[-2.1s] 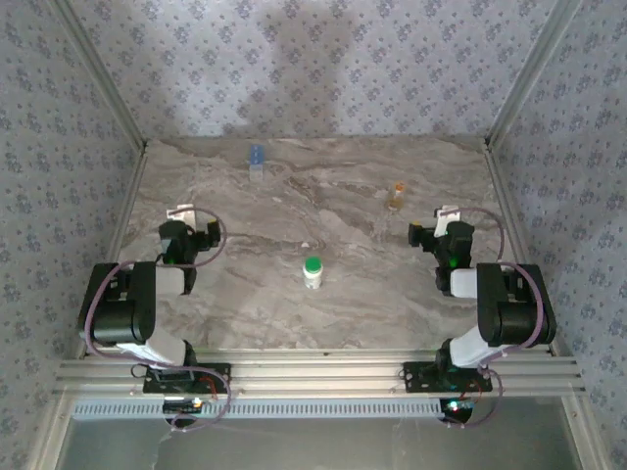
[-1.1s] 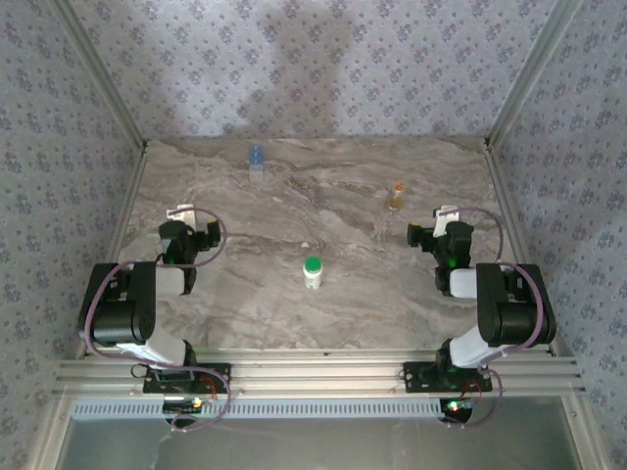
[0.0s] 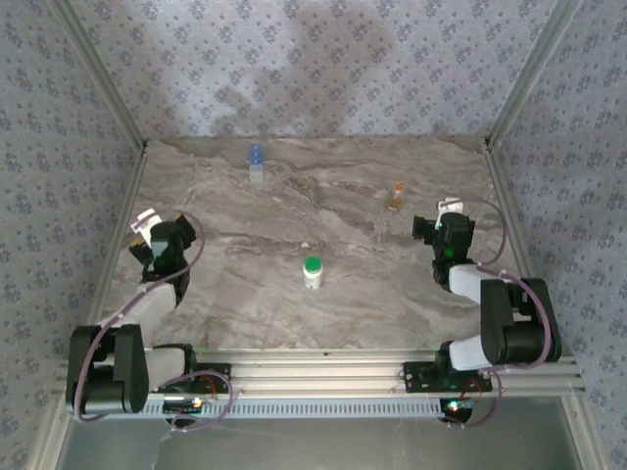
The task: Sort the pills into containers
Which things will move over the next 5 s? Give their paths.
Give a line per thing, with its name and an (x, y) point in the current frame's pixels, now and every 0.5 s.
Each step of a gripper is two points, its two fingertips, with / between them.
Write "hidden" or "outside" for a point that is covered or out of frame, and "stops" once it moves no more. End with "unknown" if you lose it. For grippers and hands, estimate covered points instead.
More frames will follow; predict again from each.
blue and clear pill organizer: (256, 164) (256, 164) (256, 164) (256, 164) (256, 164) (255, 163) hidden (303, 203) (314, 211) stops
robot's left gripper: (143, 240)/(175, 220) (185, 209)/(214, 193) (229, 174)/(255, 168) (236, 169)/(262, 167) (240, 176)/(259, 175) (242, 175)/(255, 174) (259, 194)/(272, 194) (292, 221)/(305, 221) (304, 225)/(322, 224) (267, 208)/(287, 205) (216, 254)/(241, 253)
robot's right gripper: (423, 217)/(458, 220) (401, 196)/(439, 201) (399, 217)/(436, 223) (396, 220)/(431, 226) (394, 220)/(429, 226) (393, 221)/(427, 226) (392, 221)/(426, 226) (391, 221)/(425, 227) (391, 222)/(425, 229) (382, 224)/(416, 230) (323, 202)/(355, 195)

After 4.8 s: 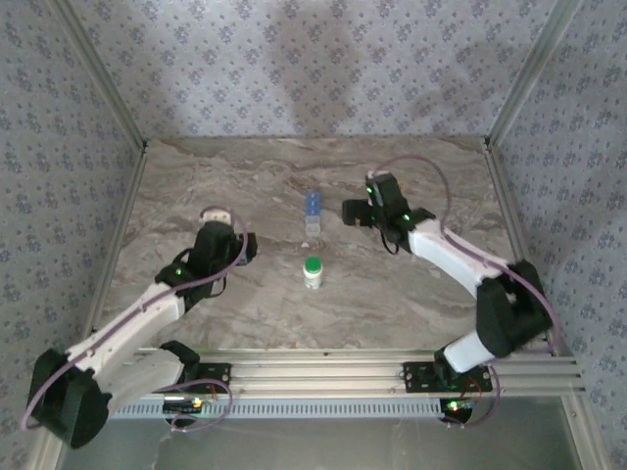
blue and clear pill organizer: (312, 213) (312, 213) (312, 213) (321, 211) (332, 202) (334, 201) (334, 201) (334, 206) (333, 218) (332, 224) (332, 225)
robot's left gripper: (226, 238)/(249, 236) (210, 252)/(240, 250) (212, 246)/(242, 244) (212, 245)/(242, 243) (212, 245)/(242, 243) (211, 245)/(242, 243) (212, 246)/(242, 243) (212, 246)/(242, 244) (212, 246)/(242, 244) (213, 246)/(243, 244) (227, 228)/(256, 230)
robot's right gripper: (350, 208)/(384, 207) (300, 216)/(330, 202) (305, 226)/(333, 212) (323, 222)/(351, 210) (339, 207)/(369, 197) (327, 173)/(357, 173) (326, 178)/(352, 181) (322, 187)/(347, 187) (319, 201)/(344, 201) (312, 209)/(339, 207) (341, 201)/(366, 202)

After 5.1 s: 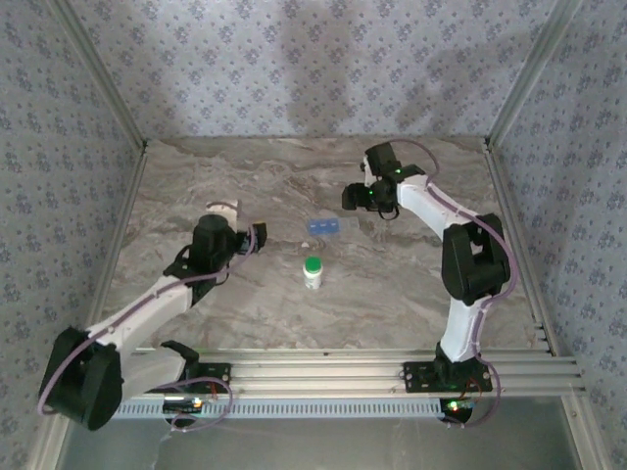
robot's left gripper: (231, 222)/(260, 224) (253, 215)/(275, 218) (279, 208)/(299, 216) (305, 208)/(318, 221) (304, 212)/(317, 224) (305, 214)/(317, 227) (306, 219)/(315, 232) (303, 220)/(307, 233) (305, 224)/(308, 234) stops
robot's right gripper: (347, 204)/(370, 205) (346, 219)/(365, 220) (342, 225)/(357, 226) (341, 224)/(356, 225) (343, 220)/(357, 222) (342, 220)/(354, 222) (342, 220)/(353, 221) (342, 220)/(353, 222) (342, 220)/(353, 222) (343, 219)/(354, 219) (343, 215)/(355, 214)

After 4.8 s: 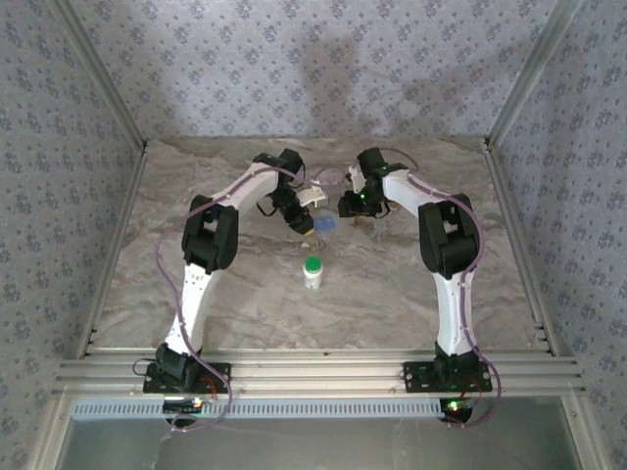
robot's left gripper: (305, 226)/(309, 232) (305, 228)/(311, 234) (306, 228)/(312, 234) (302, 236)/(307, 242) (305, 233)/(310, 241) (306, 233)/(310, 242) (302, 230)/(307, 238) (300, 215)/(307, 221) (294, 213)/(301, 220) (289, 212)/(298, 219) (269, 196)/(284, 204)
robot's right gripper: (344, 215)/(355, 215) (343, 214)/(354, 213) (346, 214)/(357, 213) (346, 217)/(359, 217) (345, 223)/(360, 225) (343, 229)/(356, 231) (341, 227)/(353, 229) (337, 224)/(349, 224) (337, 225)/(349, 224) (336, 224)/(349, 222) (336, 215)/(351, 213)

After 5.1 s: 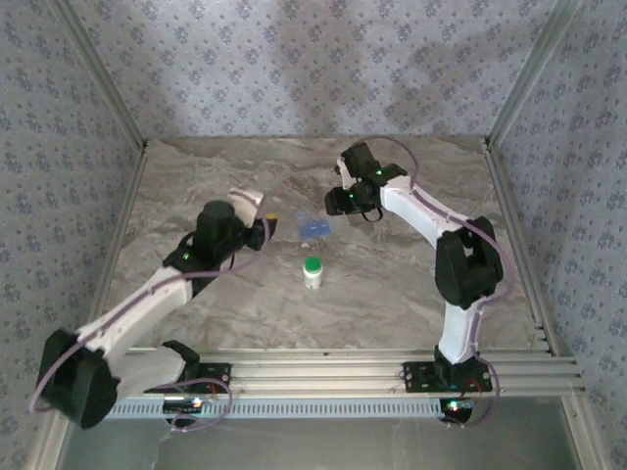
clear pill bottle with orange cap: hidden hidden (396, 197) (396, 197) (396, 197) (392, 195) (375, 187) (343, 207) (311, 226) (298, 230) (296, 232)
robot's left gripper: (257, 209)/(273, 216) (215, 238)/(240, 240) (228, 244)/(252, 248) (228, 243)/(252, 247) (229, 243)/(253, 247) (230, 244)/(254, 248) (231, 238)/(256, 244) (269, 232)/(289, 252) (285, 224)/(301, 250) (295, 228)/(306, 250) (300, 233)/(307, 249)
robot's right gripper: (331, 209)/(348, 207) (353, 196)/(375, 191) (389, 182)/(411, 180) (391, 185)/(410, 183) (391, 186)/(408, 185) (391, 186)/(404, 186) (371, 177)/(384, 176) (328, 193)/(340, 189) (309, 219)/(319, 215) (302, 222)/(311, 219) (300, 224)/(309, 221)

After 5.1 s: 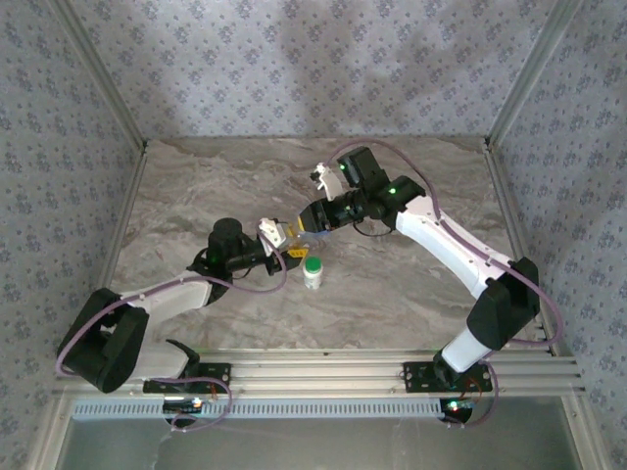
clear pill bottle with orange cap: (296, 233) (295, 242) (289, 254) (282, 253) (273, 245) (271, 244) (278, 251) (278, 252) (277, 251) (274, 250) (270, 247)
robot's left gripper: (300, 233)/(307, 250) (302, 242)/(307, 259) (299, 253)/(303, 271) (287, 251)/(297, 268) (275, 238)/(289, 251) (274, 237)/(288, 249) (281, 243)/(293, 258) (287, 247)/(297, 263) (286, 247)/(296, 264) (277, 239)/(290, 253) (271, 235)/(285, 248)
robot's right gripper: (300, 224)/(309, 222) (302, 238)/(305, 229) (300, 252)/(293, 227) (289, 220)/(301, 203) (279, 218)/(298, 215) (275, 226)/(289, 225) (284, 240)/(288, 232) (291, 248)/(287, 236) (291, 253)/(283, 233) (283, 210)/(298, 199) (268, 223)/(286, 216)

